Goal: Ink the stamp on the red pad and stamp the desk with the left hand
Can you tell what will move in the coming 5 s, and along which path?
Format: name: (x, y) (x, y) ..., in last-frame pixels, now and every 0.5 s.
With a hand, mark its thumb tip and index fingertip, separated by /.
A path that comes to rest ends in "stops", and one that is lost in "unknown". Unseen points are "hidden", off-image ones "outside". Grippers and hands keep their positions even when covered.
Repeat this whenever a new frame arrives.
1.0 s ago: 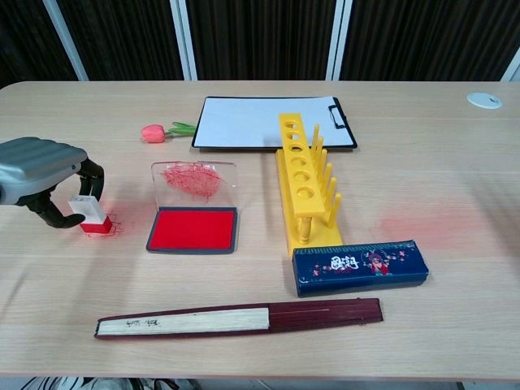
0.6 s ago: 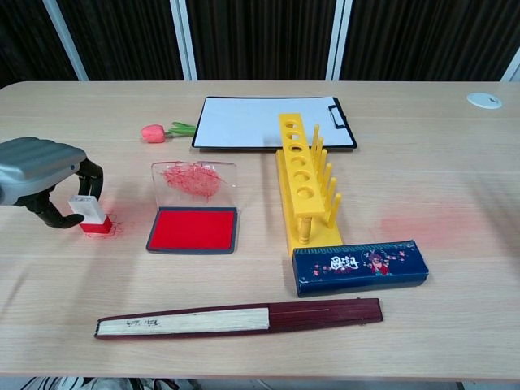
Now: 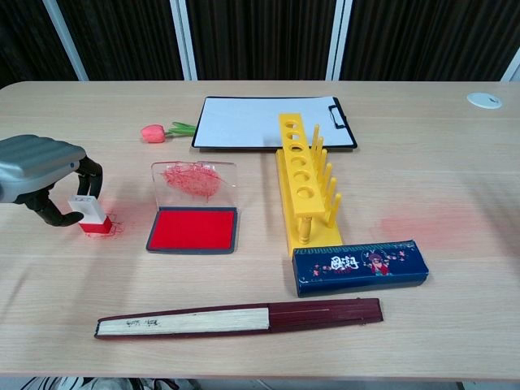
white and red stamp: (91, 215) (91, 215) (92, 212) (98, 203) (121, 200) (156, 208) (171, 213) (178, 214) (176, 211) (171, 214) (171, 214)
five-fingered robot hand: (82, 215)/(93, 198) (82, 217)/(93, 199) (84, 212)/(93, 196) (92, 203)/(98, 188) (114, 200)/(120, 184) (151, 208)/(159, 192) (167, 213)/(177, 197) (175, 214)/(184, 198) (174, 210)/(183, 194) (169, 215)/(179, 198) (170, 216)/(180, 199)

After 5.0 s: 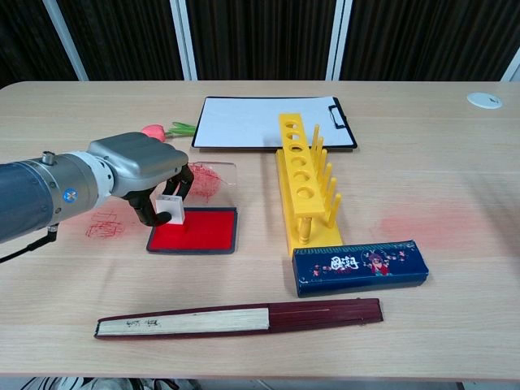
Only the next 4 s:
white and red stamp: (171, 214) (168, 198) (107, 192) (86, 207) (77, 214) (77, 214) (75, 214) (74, 211) (74, 208)
five-fingered robot hand: (170, 216)/(180, 199) (166, 197)/(175, 180) (103, 192)/(114, 175) (82, 206)/(92, 190) (73, 213)/(84, 198) (72, 214)/(82, 199) (69, 212)/(81, 200) (68, 207)/(81, 197) (67, 204)/(80, 194)

